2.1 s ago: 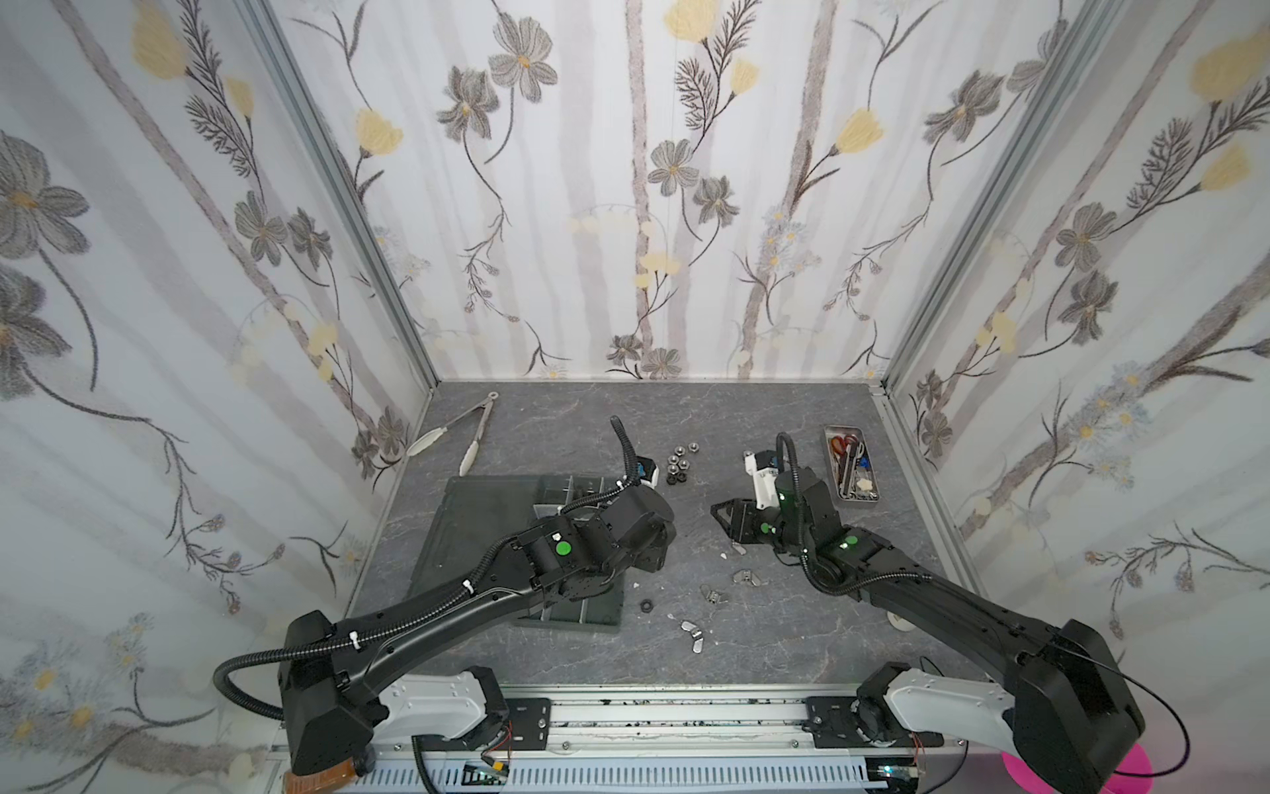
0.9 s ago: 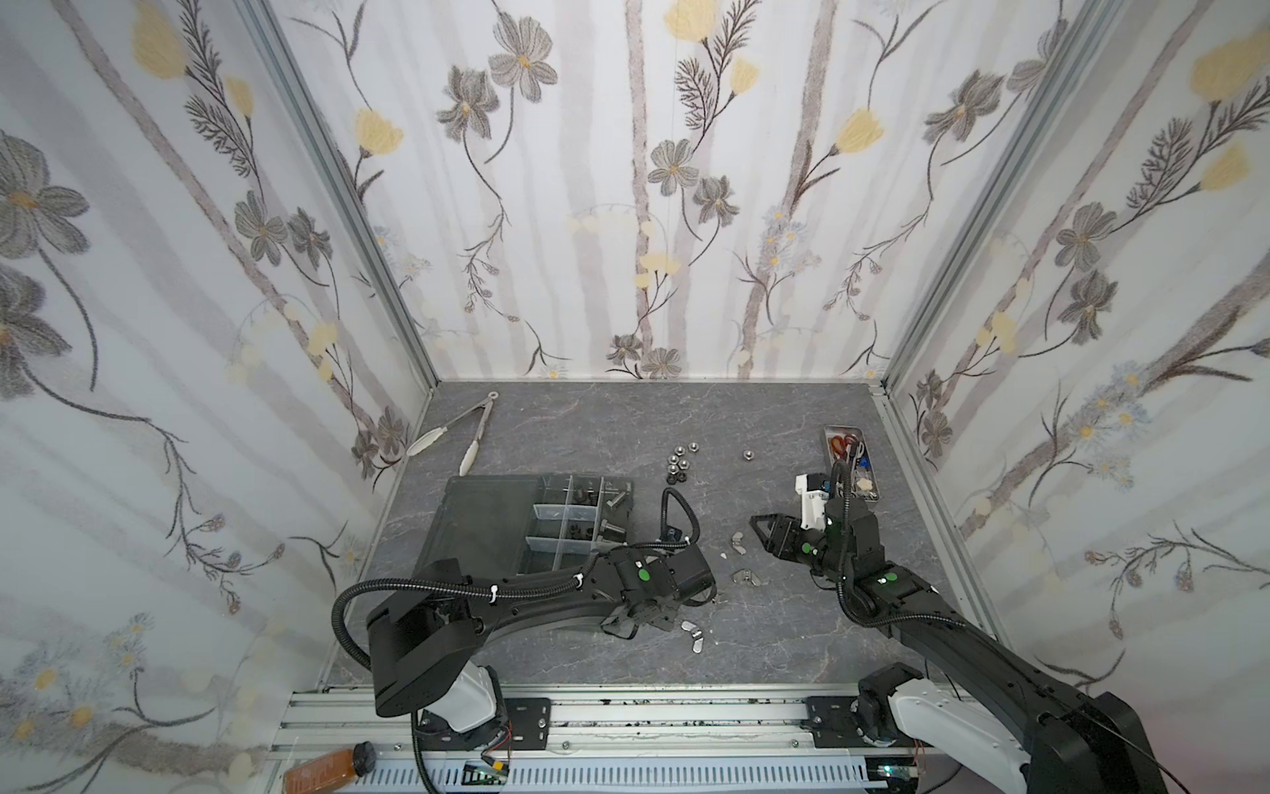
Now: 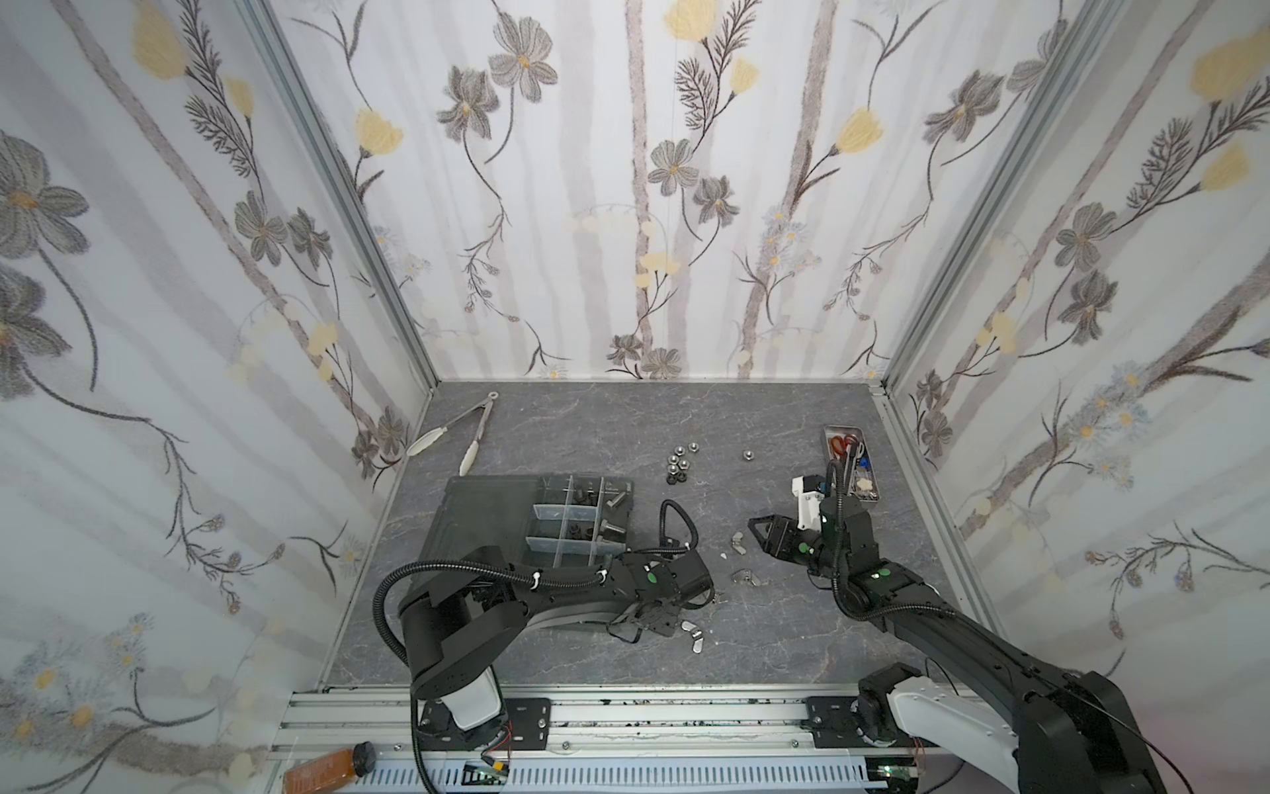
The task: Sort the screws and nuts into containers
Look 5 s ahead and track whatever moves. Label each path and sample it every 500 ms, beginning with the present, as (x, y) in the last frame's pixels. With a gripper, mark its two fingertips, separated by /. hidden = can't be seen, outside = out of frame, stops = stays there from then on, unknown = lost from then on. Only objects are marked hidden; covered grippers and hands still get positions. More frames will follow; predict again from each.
left gripper: (651, 601)/(641, 611) (651, 601)/(641, 611) (653, 599)/(643, 609) (657, 586)/(647, 595) (617, 554)/(608, 563) (580, 524)/(571, 532) (581, 522)/(571, 531) (585, 508)/(574, 528) (587, 501)/(582, 528) stops
right gripper: (748, 520)/(756, 532) (746, 518)/(754, 530) (746, 516)/(754, 528) (746, 516)/(754, 528) (742, 519)/(751, 531) (738, 522)/(748, 534) (735, 520)/(743, 532) (715, 505)/(723, 519) (696, 484)/(701, 502) (677, 463)/(679, 484) (678, 468)/(679, 484)

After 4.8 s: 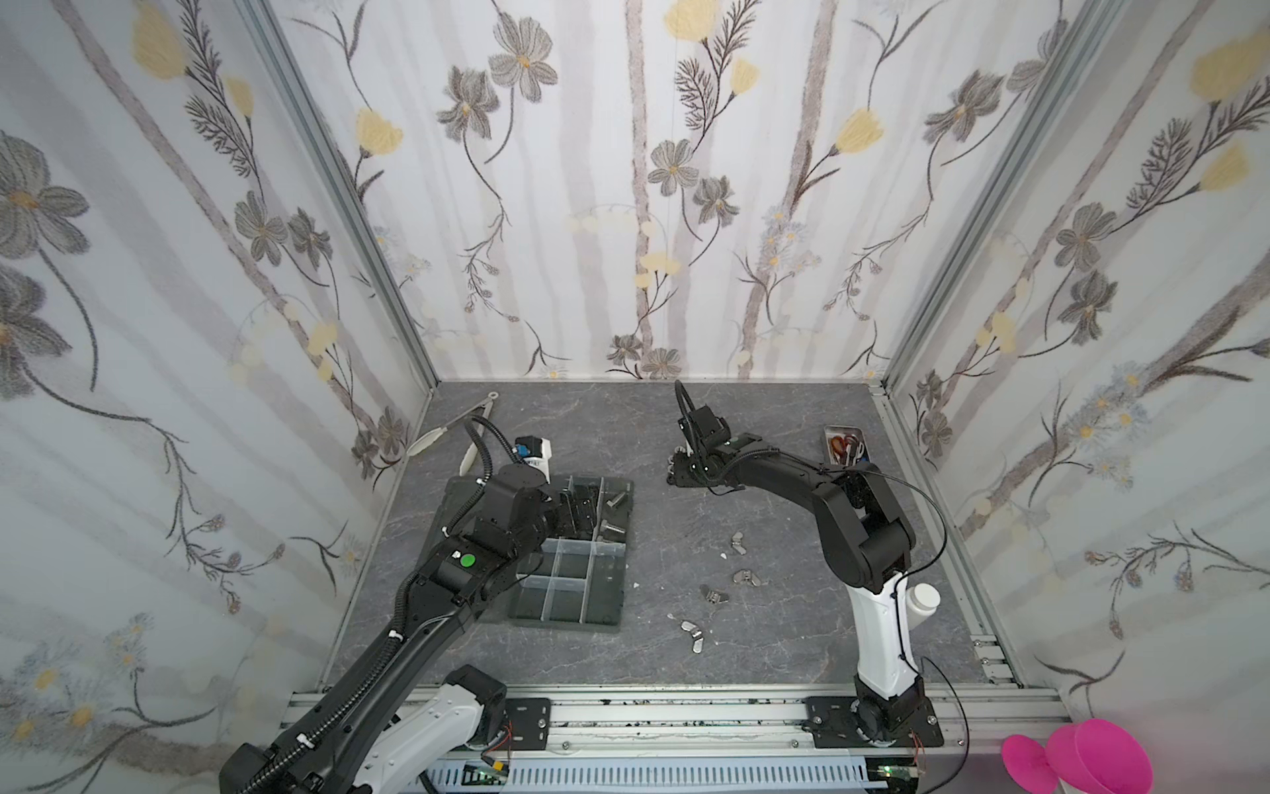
left gripper: (589, 494)/(589, 528) (589, 494)/(589, 528) (589, 494)/(589, 528) (589, 494)/(589, 528) (589, 493)/(589, 530) (588, 491)/(589, 530) (586, 490)/(589, 530) (585, 490)/(589, 530) (587, 489)/(590, 529) (606, 476)/(604, 510) (652, 473)/(650, 507)
right gripper: (677, 466)/(679, 484) (680, 470)/(680, 483) (681, 470)/(681, 482) (679, 470)/(679, 482) (671, 467)/(673, 479) (633, 473)/(636, 485) (598, 495)/(602, 506) (583, 518)/(588, 528) (586, 512)/(592, 526) (622, 486)/(628, 500) (694, 488)/(702, 502)

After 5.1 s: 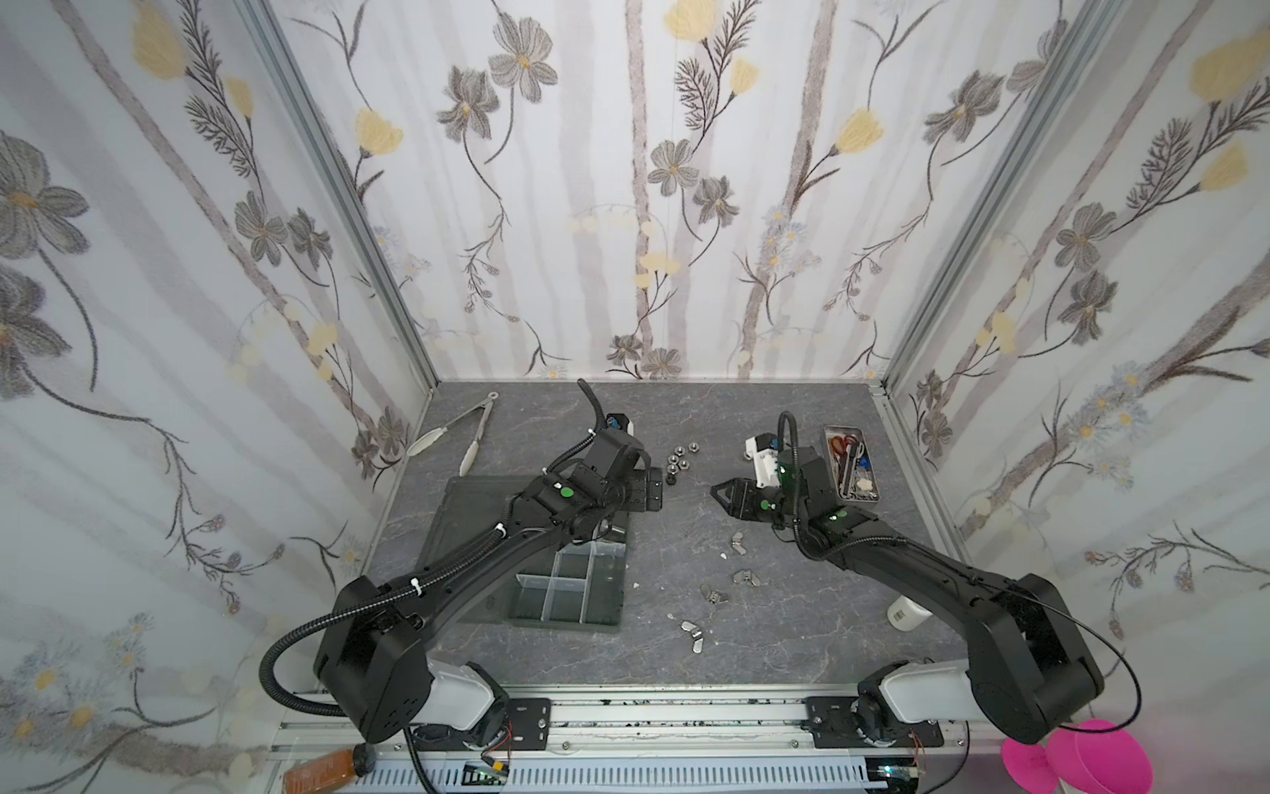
left gripper: (661, 472)/(659, 506) (679, 473)/(672, 497) (683, 477)/(671, 492) (681, 477)/(667, 488) (677, 475)/(665, 485) (677, 474)/(667, 484) (677, 474)/(667, 484) (673, 468)/(663, 476) (635, 490)/(625, 498) (600, 511)/(590, 519) (580, 522)/(570, 531)
right gripper: (708, 488)/(716, 502) (735, 503)/(743, 515) (747, 508)/(755, 520) (752, 510)/(760, 522) (752, 510)/(760, 522) (752, 510)/(760, 522) (752, 510)/(760, 522) (754, 512)/(762, 524) (748, 516)/(756, 528) (735, 515)/(742, 527) (728, 516)/(736, 529)

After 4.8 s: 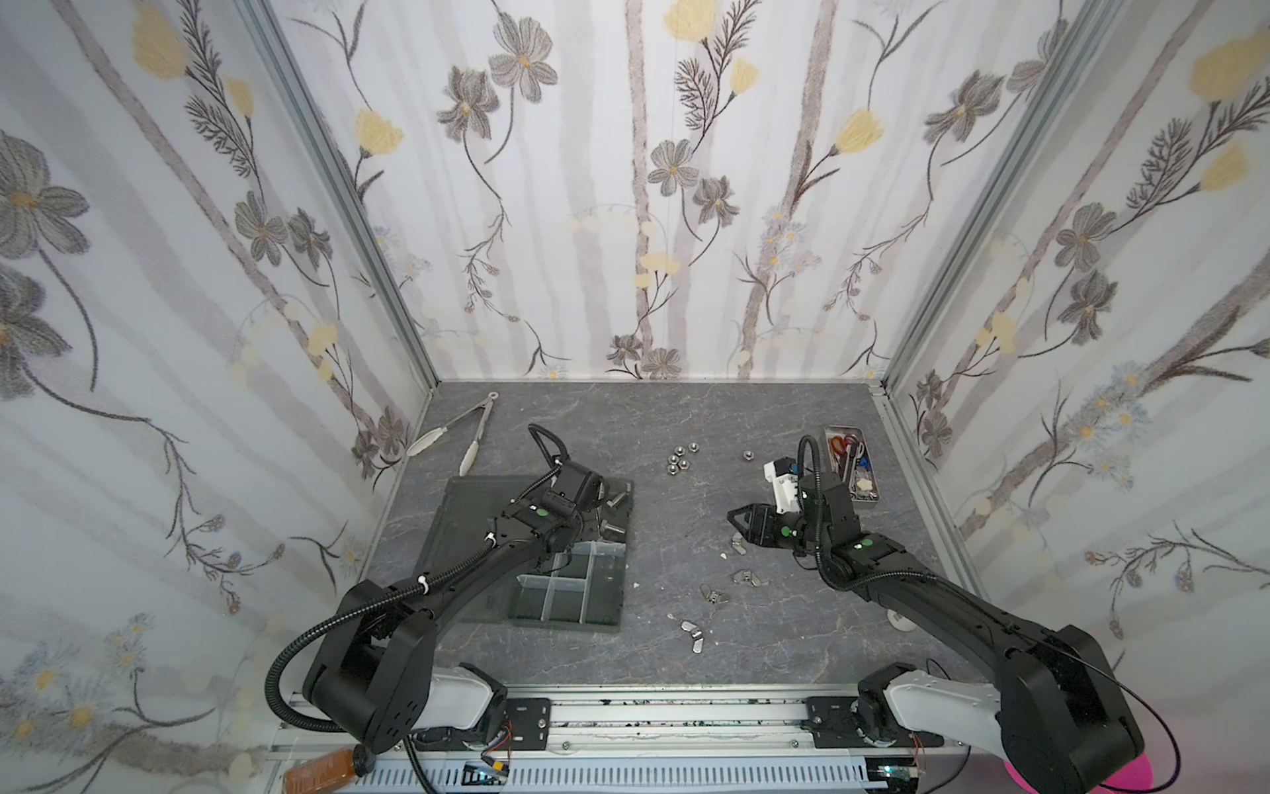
left gripper: (579, 524)/(569, 532) (582, 520)/(571, 531) (588, 510)/(578, 529) (590, 500)/(584, 530) (591, 496)/(587, 532) (591, 492)/(588, 529) (591, 487)/(589, 527) (584, 484)/(585, 527) (567, 490)/(570, 529) (558, 496)/(562, 534) (552, 502)/(557, 540)
right gripper: (726, 514)/(734, 526) (731, 519)/(739, 532) (733, 527)/(741, 542) (732, 535)/(739, 551) (732, 540)/(736, 552) (727, 537)/(731, 549) (722, 535)/(726, 547) (696, 522)/(701, 534) (646, 522)/(651, 534) (613, 530)/(620, 542) (589, 542)/(597, 555)

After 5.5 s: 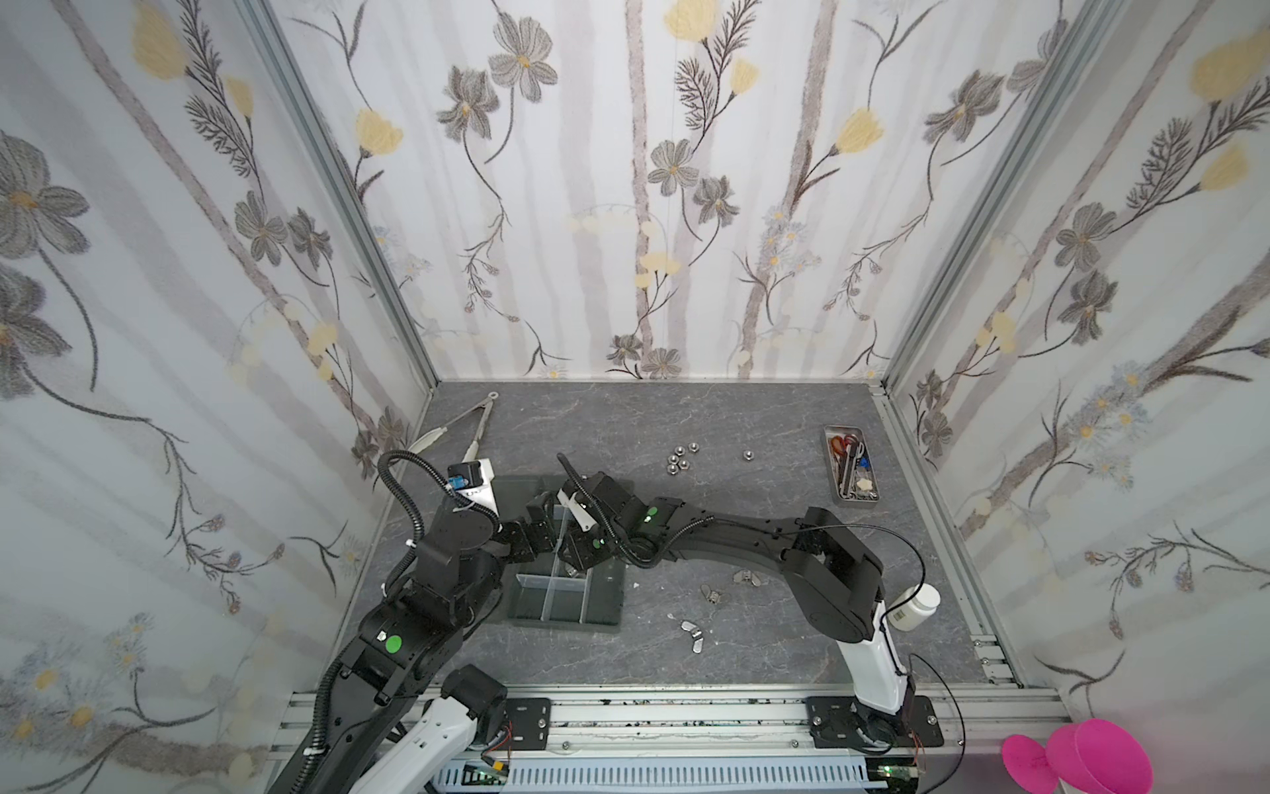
left gripper: (546, 508)/(552, 546) (583, 506)/(579, 548) (643, 524)/(635, 566) (664, 562)/(652, 594) (682, 604)/(668, 627) (695, 628)/(681, 646) (699, 630)/(685, 648) (702, 632)/(689, 648) (702, 633)/(693, 645) (702, 624)/(695, 634) (694, 602)/(684, 614)
right gripper: (566, 554)/(574, 568) (609, 518)/(617, 534) (687, 500)/(696, 516) (711, 506)/(721, 519) (723, 509)/(733, 521) (731, 512)/(739, 524) stops

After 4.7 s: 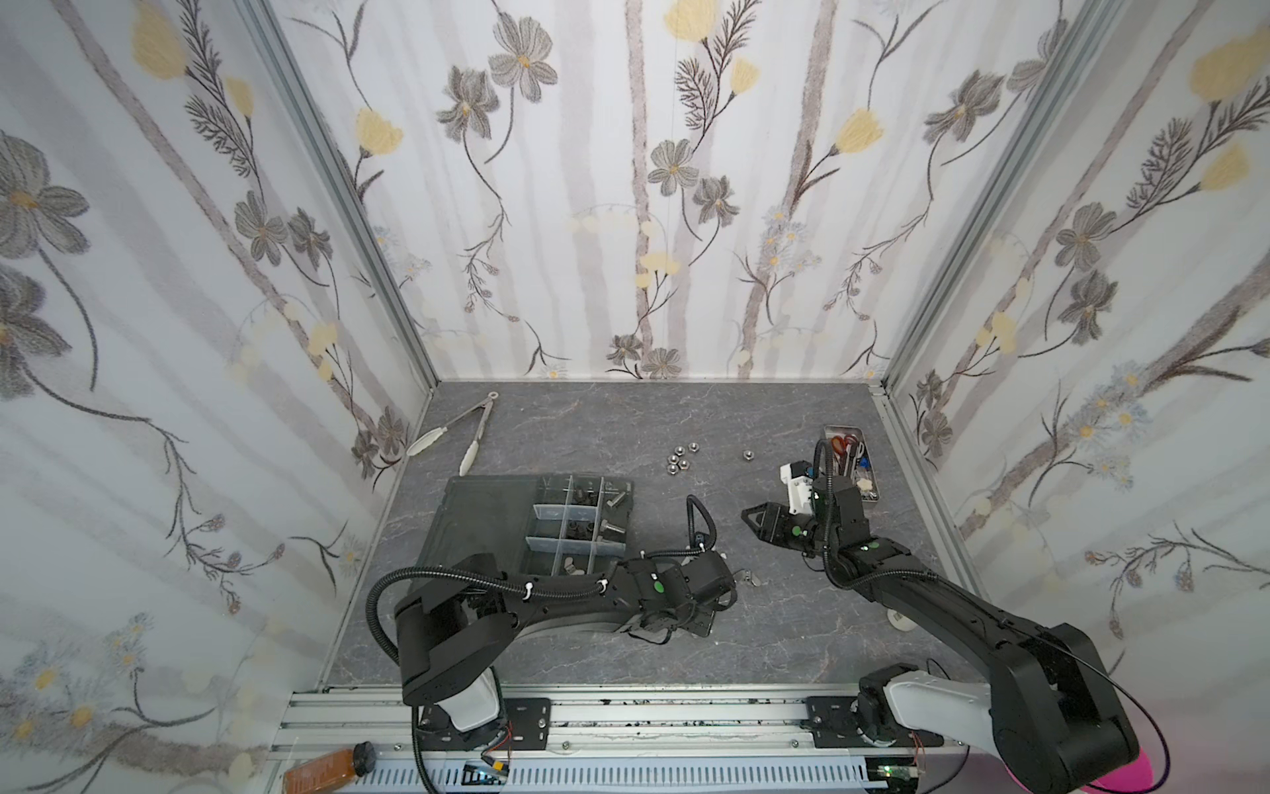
left gripper: (702, 617)/(695, 627) (689, 592)/(677, 605) (704, 618)/(690, 634) (708, 621)/(695, 635) (707, 621)/(698, 631) (707, 621)/(698, 631) (689, 595)/(681, 605) (619, 556)/(611, 566) (581, 560)/(574, 568) stops

